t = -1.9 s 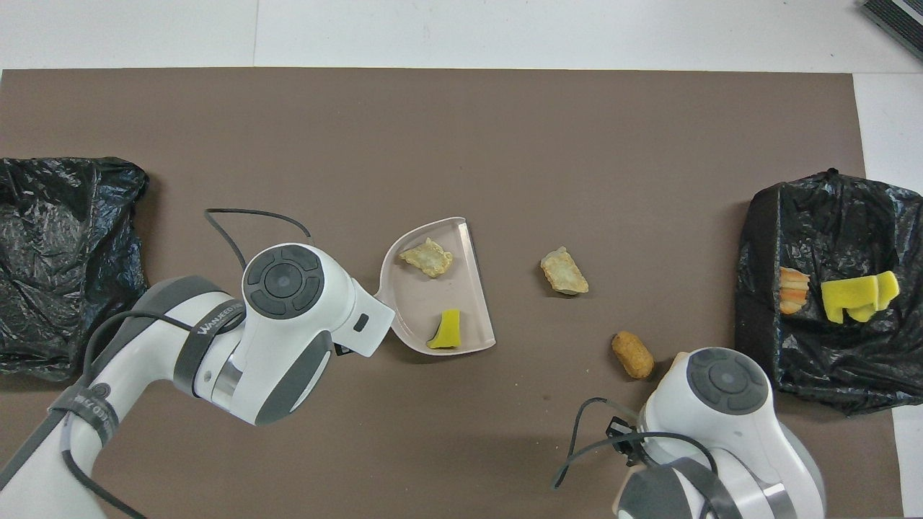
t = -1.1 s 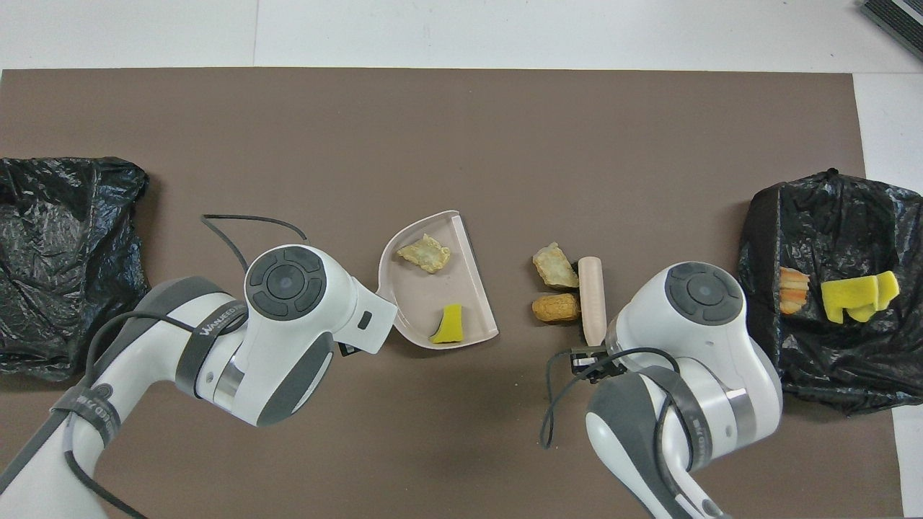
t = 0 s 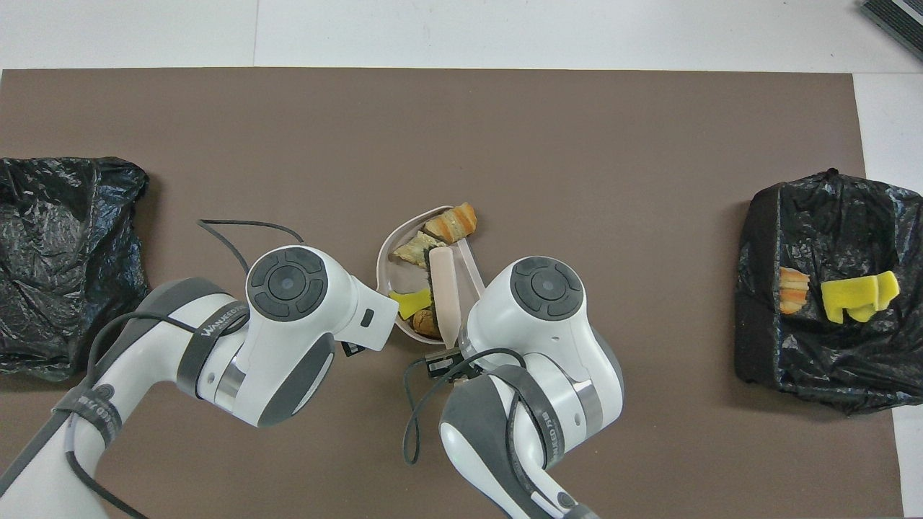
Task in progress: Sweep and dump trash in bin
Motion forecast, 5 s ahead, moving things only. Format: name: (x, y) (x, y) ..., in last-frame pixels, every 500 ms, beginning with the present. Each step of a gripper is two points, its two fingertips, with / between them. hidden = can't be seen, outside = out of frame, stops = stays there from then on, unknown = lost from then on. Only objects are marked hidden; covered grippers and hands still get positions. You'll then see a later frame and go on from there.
beige dustpan: (420, 281) (414, 271) (418, 262) (424, 252) (409, 241) (401, 239) (390, 252) (379, 264) (370, 273) stops
beige hand brush: (454, 330) (493, 334) (546, 307) (538, 291) (522, 271) (507, 260) (489, 265) (476, 265) (466, 267) (435, 292) (416, 321)
pale bread piece: (417, 249) (415, 241) (411, 232) (415, 222) (400, 212) (393, 209) (387, 223) (382, 237) (380, 247) (375, 256) (367, 267)
bread piece with striped crust: (451, 223) (451, 216) (449, 206) (454, 198) (437, 186) (431, 183) (425, 194) (422, 203) (421, 209) (411, 218) (393, 234)
yellow sponge piece: (412, 301) (415, 291) (415, 281) (415, 271) (401, 263) (394, 260) (385, 275) (375, 288) (368, 297) stops
brown nugget: (427, 321) (443, 307) (444, 296) (447, 287) (433, 274) (427, 273) (416, 290) (404, 306) (396, 317) (392, 319) (386, 317)
robot's left gripper: (351, 320)/(344, 303) (359, 322)/(348, 306) (363, 317)/(351, 303) (366, 305)/(354, 291) (353, 295)/(340, 281) (347, 291)/(334, 277) (334, 293)/(321, 278) (315, 310)/(307, 292) (307, 317)/(299, 299) stops
robot's right gripper: (469, 371)/(454, 374) (516, 378)/(499, 381) (568, 345)/(552, 349) (561, 326)/(546, 330) (542, 302)/(528, 306) (527, 291)/(513, 295) (506, 300)/(492, 305) (502, 297)/(488, 302) (491, 298)/(478, 302) (452, 328)/(437, 332) (428, 361)/(412, 364)

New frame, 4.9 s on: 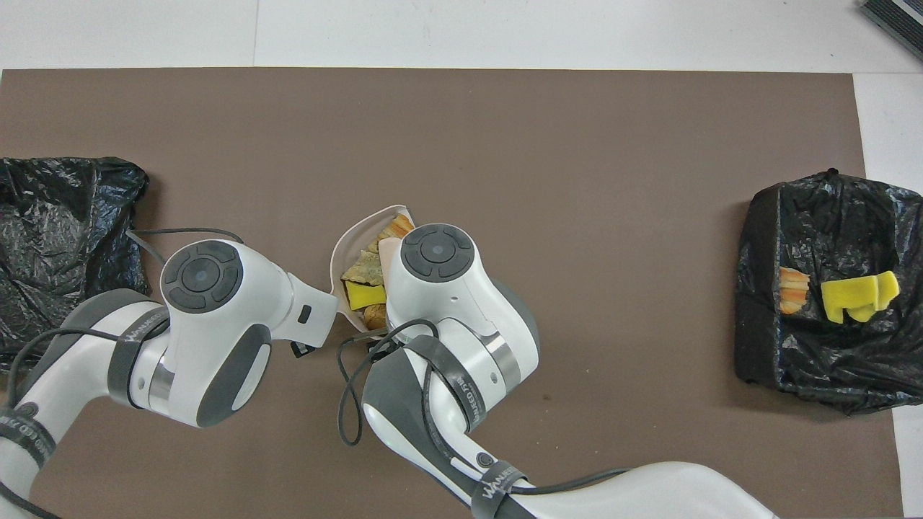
beige dustpan: (372, 277) (372, 277) (374, 277) (374, 278) (372, 275) (323, 237) (206, 224) (81, 239) (0, 268) hidden hidden
beige hand brush: (402, 321) (460, 320) (470, 356) (470, 392) (457, 420) (440, 435) stops
pale bread piece: (366, 267) (368, 268) (368, 269) (368, 270) (361, 264) (310, 225) (192, 214) (71, 231) (0, 264) hidden (24, 248)
bread piece with striped crust: (394, 234) (392, 236) (392, 237) (392, 238) (381, 229) (328, 185) (208, 169) (81, 184) (0, 215) hidden (60, 211)
yellow sponge piece: (365, 294) (368, 294) (368, 296) (368, 296) (362, 290) (315, 254) (198, 245) (124, 242) hidden hidden (15, 278)
brown nugget: (385, 317) (391, 319) (391, 320) (391, 320) (388, 305) (345, 264) (234, 251) (100, 268) (3, 301) hidden (23, 300)
robot's left gripper: (307, 323)/(299, 306) (307, 323)/(299, 306) (313, 338)/(291, 291) (319, 336)/(300, 296) (312, 323)/(302, 309) (264, 296)/(251, 282) (158, 284)/(141, 271) outside outside outside outside
robot's right gripper: (422, 359)/(406, 362) (481, 363)/(464, 366) (483, 420)/(466, 422) (492, 441)/(474, 443) (478, 468)/(462, 471) (457, 481)/(441, 482) (463, 478)/(431, 481) (489, 450)/(428, 454) (547, 391)/(480, 408) (642, 342)/(574, 370) (745, 312)/(670, 330)

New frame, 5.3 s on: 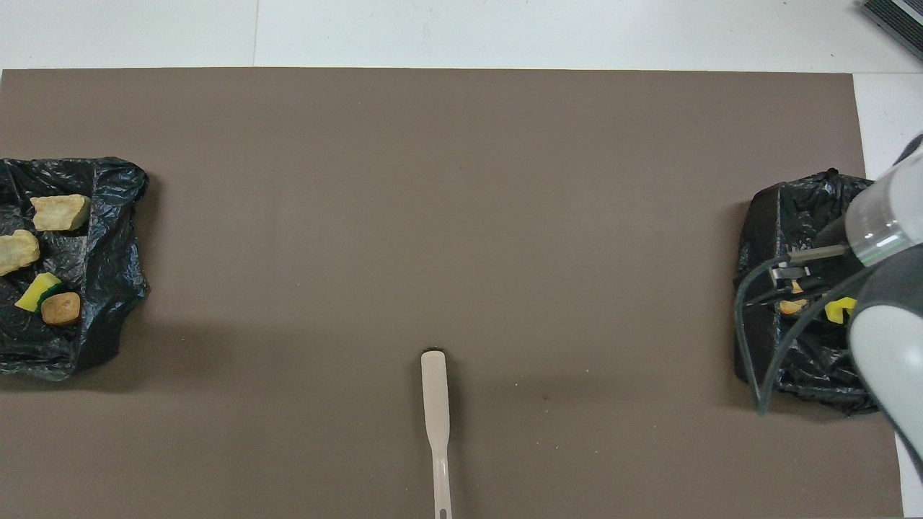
beige dustpan: hidden hidden (12, 180) (158, 166) (308, 178) (411, 198) (439, 206) stops
robot's left gripper: outside outside outside (104, 247)/(79, 237) (288, 259)/(265, 254) (418, 260)/(399, 260) (448, 265)/(430, 266) (452, 264)/(434, 265) (451, 263)/(434, 263) (454, 251)/(411, 251) (385, 221)/(327, 227)
robot's right gripper: (828, 292)/(747, 301) (888, 274)/(803, 274) (879, 273)/(795, 266) (877, 250)/(795, 240) stops

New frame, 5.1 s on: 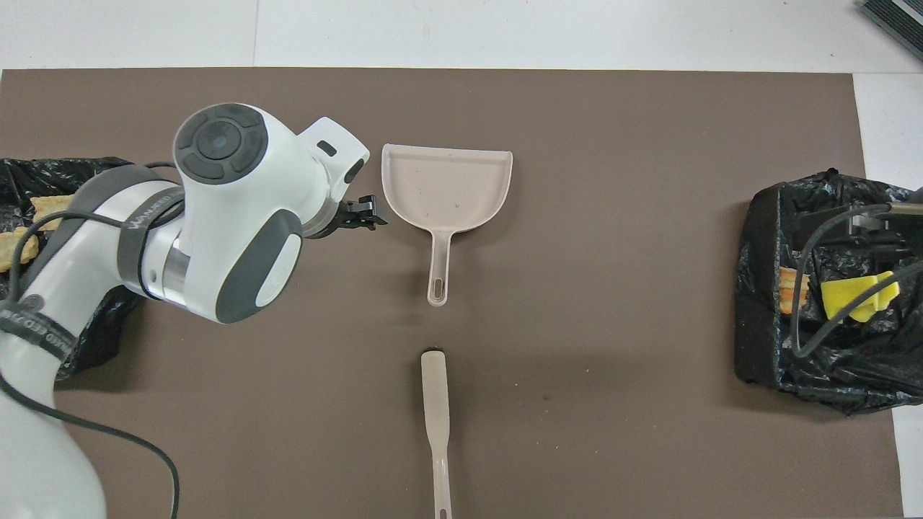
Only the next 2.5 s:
robot's left gripper: (369, 221)/(310, 227) (274, 230)/(204, 227) (199, 255)/(120, 250) (131, 266)/(44, 267) (109, 281)/(21, 283) (85, 287)/outside

